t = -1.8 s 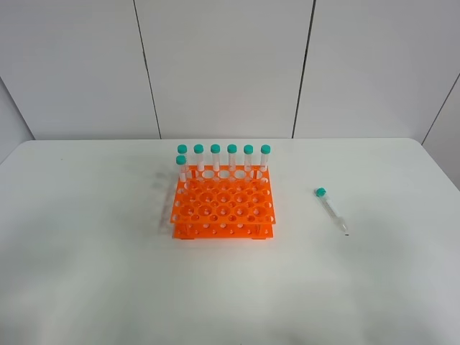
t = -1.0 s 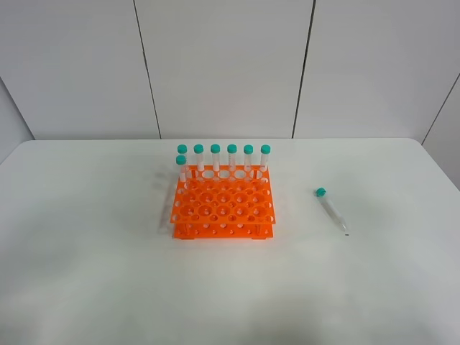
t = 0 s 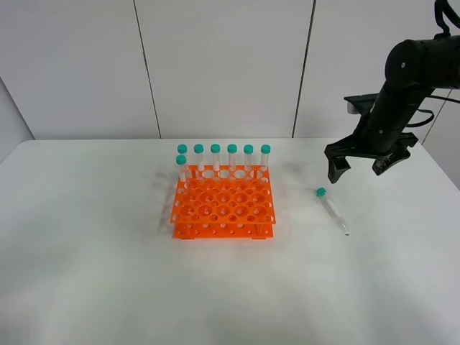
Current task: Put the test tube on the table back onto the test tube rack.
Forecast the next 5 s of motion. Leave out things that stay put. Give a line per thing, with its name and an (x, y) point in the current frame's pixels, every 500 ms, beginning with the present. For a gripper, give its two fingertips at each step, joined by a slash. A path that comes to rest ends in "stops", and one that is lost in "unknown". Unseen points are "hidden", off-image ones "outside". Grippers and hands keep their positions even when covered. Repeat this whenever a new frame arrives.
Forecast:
clear test tube with green cap: (333, 211) (333, 211) (333, 211) (333, 211) (333, 211) (333, 211) (333, 210) (335, 207) (348, 192) (383, 173) (340, 192)
right gripper: (333, 183)/(377, 174) (342, 185)/(390, 177) (334, 198)/(379, 191) (325, 211)/(369, 204) (319, 222)/(360, 214) (316, 223)/(358, 216) (322, 223)/(352, 218) (333, 219)/(346, 217) (345, 204)/(356, 204) (372, 181)/(386, 190) (337, 206)/(349, 213)

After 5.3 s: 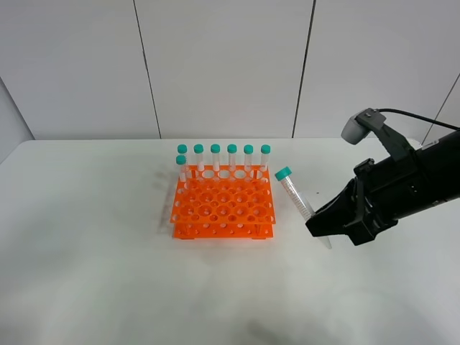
clear test tube with green cap: (305, 208) (263, 190) (251, 192) (245, 184) (245, 186) (247, 190) (247, 188) (244, 185) (243, 183) (241, 180) (241, 180)
left gripper: outside outside (115, 131)/(90, 148) (192, 128)/(166, 149) (248, 140)/(217, 158) (256, 142)/(228, 160) (250, 144)/(229, 156) (244, 147)/(230, 154) (243, 146)/(229, 153) (238, 144)/(225, 151) (238, 144)/(225, 151)
right gripper: (308, 226)/(318, 230) (266, 209)/(278, 214) (253, 210)/(265, 215) (246, 202)/(257, 208) (246, 204)/(257, 210) (248, 207)/(259, 213) (247, 205)/(259, 211) (242, 206)/(259, 202) (244, 200)/(274, 174) (306, 153)/(334, 147) (408, 157)/(430, 147)

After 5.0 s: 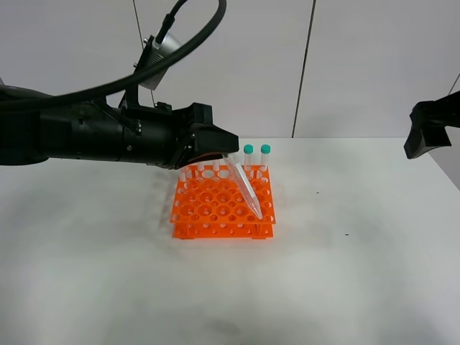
clear test tube with green cap: (241, 180) (242, 181) (243, 182) (244, 182) (235, 166) (221, 142) (198, 120) (179, 121) (202, 147) (210, 160) (201, 154)
left gripper: (238, 144)/(225, 151) (239, 145)/(226, 152) (240, 145)/(227, 152) (240, 145)/(227, 152) (231, 128)/(218, 136) (216, 101)/(203, 110) (196, 83)/(182, 88) (186, 96)/(171, 92) (210, 123)/(196, 120) (220, 139)/(205, 136) (213, 136)/(197, 134)
right gripper: (408, 157)/(430, 147) (421, 181)/(447, 175) outside outside outside outside outside outside outside outside outside

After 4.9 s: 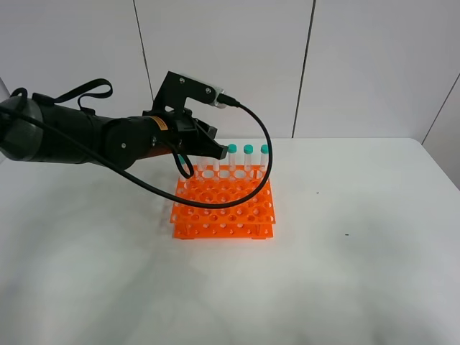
clear test tube with green cap: (202, 152) (199, 163) (200, 162) (199, 166) (198, 171) (198, 174) (198, 179) stops
left gripper: (214, 133)/(198, 131) (209, 145)/(194, 143) (208, 143)/(193, 142) (207, 148)/(192, 146) (205, 153)/(191, 151) (203, 156)/(190, 155) (205, 160)/(189, 159) (208, 158)/(186, 155) (213, 137)/(188, 134) (195, 148)/(170, 145) (125, 174)/(86, 173)

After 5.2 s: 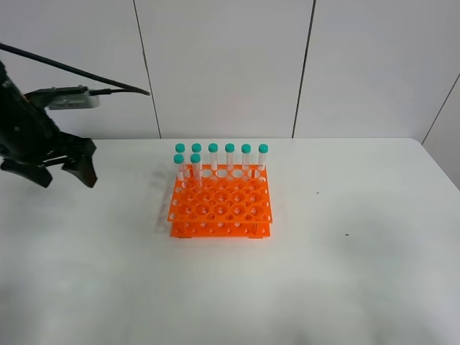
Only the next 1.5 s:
left gripper: (92, 186)/(46, 186) (38, 229)/(0, 229) outside outside

